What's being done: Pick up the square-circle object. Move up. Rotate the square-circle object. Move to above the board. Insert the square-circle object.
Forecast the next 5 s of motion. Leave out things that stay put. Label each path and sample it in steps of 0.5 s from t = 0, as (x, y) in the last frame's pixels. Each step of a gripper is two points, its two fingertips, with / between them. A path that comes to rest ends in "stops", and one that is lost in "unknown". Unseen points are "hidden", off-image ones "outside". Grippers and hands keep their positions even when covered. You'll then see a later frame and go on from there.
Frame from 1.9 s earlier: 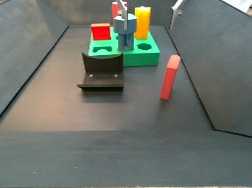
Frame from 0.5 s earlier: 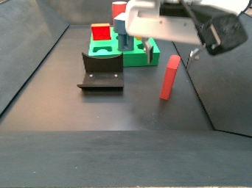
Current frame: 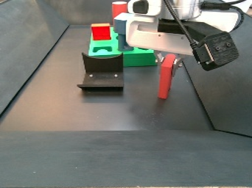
red square-circle peg: (167, 76) (167, 75) (167, 77) (169, 60) (166, 30) (165, 10) (165, 8) (165, 11) (162, 28) (159, 45) (157, 60)
gripper: (159, 72)/(174, 75) (159, 72)/(173, 75) (160, 73)/(174, 76) (163, 57)/(179, 60) (158, 25)/(173, 27) outside outside outside (155, 19)/(170, 19) (152, 42)/(165, 42) (150, 59)/(162, 59)

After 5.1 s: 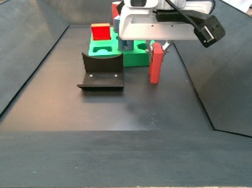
red square-circle peg: (156, 63) (156, 63) (156, 63) (156, 63) (156, 63) (156, 63) (156, 63) (156, 63) (156, 63) (157, 63) (156, 55)
gripper: (149, 60)/(162, 60) (144, 61)/(167, 60) (142, 48)/(171, 49) (144, 37)/(175, 39) (145, 35)/(175, 42) (148, 34)/(173, 44) (151, 32)/(169, 45) (156, 32)/(164, 46) (157, 37)/(162, 52) (155, 52)/(160, 67) (153, 55)/(155, 62)

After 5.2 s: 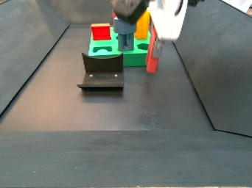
red square-circle peg: (155, 49) (155, 30) (157, 10) (158, 0) hidden hidden hidden hidden hidden hidden (148, 0)
gripper: (153, 48)/(155, 55) (153, 29)/(156, 35) (155, 5)/(157, 10) outside outside outside outside outside outside outside outside

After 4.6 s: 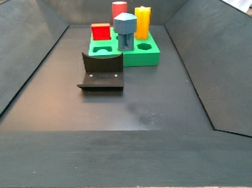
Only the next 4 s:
red square-circle peg: hidden (148, 0) (143, 0) (140, 8) (145, 11) (145, 15) hidden hidden hidden
gripper: outside outside outside (134, 10)/(143, 9) (138, 11)/(147, 11) (140, 12)/(149, 13) (135, 15)/(144, 15) (134, 18)/(143, 18) (137, 22)/(146, 22)

